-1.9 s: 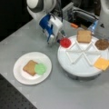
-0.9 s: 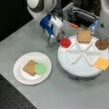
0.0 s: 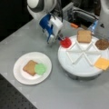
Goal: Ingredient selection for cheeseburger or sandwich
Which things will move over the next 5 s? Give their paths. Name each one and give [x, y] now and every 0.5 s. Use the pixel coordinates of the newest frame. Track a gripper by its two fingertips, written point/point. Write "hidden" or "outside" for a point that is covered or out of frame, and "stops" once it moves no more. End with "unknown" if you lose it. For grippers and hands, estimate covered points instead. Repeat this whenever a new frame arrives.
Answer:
red tomato slice: [66, 43] [65, 41] [61, 38] [57, 36] [52, 34] [45, 44] [36, 52] [32, 54] [32, 57] [32, 59] [32, 61]
gripper: [64, 41]/[64, 41] [63, 39]/[63, 39] [61, 37]/[61, 36] [55, 34]/[55, 34] [50, 32]/[50, 31] [43, 41]/[44, 41] [34, 50]/[34, 50] [30, 52]/[31, 52] [30, 55]/[30, 55] [31, 57]/[31, 57] [31, 59]/[31, 59]

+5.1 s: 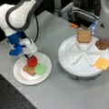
red tomato slice: [32, 61] [32, 62] [32, 62] [32, 63] [32, 63] [34, 65] [39, 68] [41, 70] stops
gripper: [31, 60]/[31, 60] [30, 61]/[31, 61] [30, 61]/[31, 61] [30, 61]/[31, 61] [30, 62]/[31, 62] [30, 62]/[31, 62] [27, 61]/[34, 62] [27, 60]/[35, 61] [27, 57]/[35, 57] [29, 54]/[38, 55] [44, 53]/[53, 56]

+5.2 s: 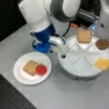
gripper: [51, 53]/[62, 57] [70, 49]/[82, 56] [77, 47]/[89, 54] [80, 48]/[93, 56] [80, 47]/[92, 55] [80, 44]/[93, 52] [79, 45]/[91, 52] [78, 45]/[90, 52] [77, 47]/[89, 54] [76, 49]/[88, 56] [76, 49]/[89, 56]

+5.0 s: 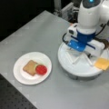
bread slice: hidden hidden hidden hidden hidden [69, 40] [67, 42] [66, 43] stops
yellow cheese slice: [102, 64] [103, 63] [104, 61] [105, 57] [105, 54] [104, 50] [103, 47] [102, 46] stops
gripper: [76, 49]/[89, 56] [76, 50]/[90, 56] [76, 51]/[90, 55] [75, 52]/[89, 54] [74, 54]/[89, 53] [74, 56]/[88, 53] [75, 57]/[88, 52] [76, 58]/[88, 52] [76, 58]/[88, 52] stops

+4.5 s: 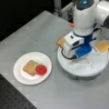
gripper: [76, 57]/[88, 51] [75, 57]/[88, 51] [76, 57]/[88, 51] [77, 56]/[90, 49] [77, 55]/[90, 49] [78, 53]/[92, 47] [77, 47]/[93, 45] [77, 42]/[93, 46] [75, 37]/[89, 43] [69, 32]/[81, 37] [62, 29]/[73, 32]

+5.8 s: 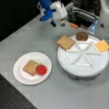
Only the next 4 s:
gripper: [56, 27]/[63, 26] [54, 31]/[59, 29] [54, 35]/[58, 31] [56, 37]/[60, 32] [59, 38]/[62, 32] [61, 41]/[64, 34] [62, 43]/[64, 36] [63, 43]/[65, 36] [62, 44]/[65, 37]

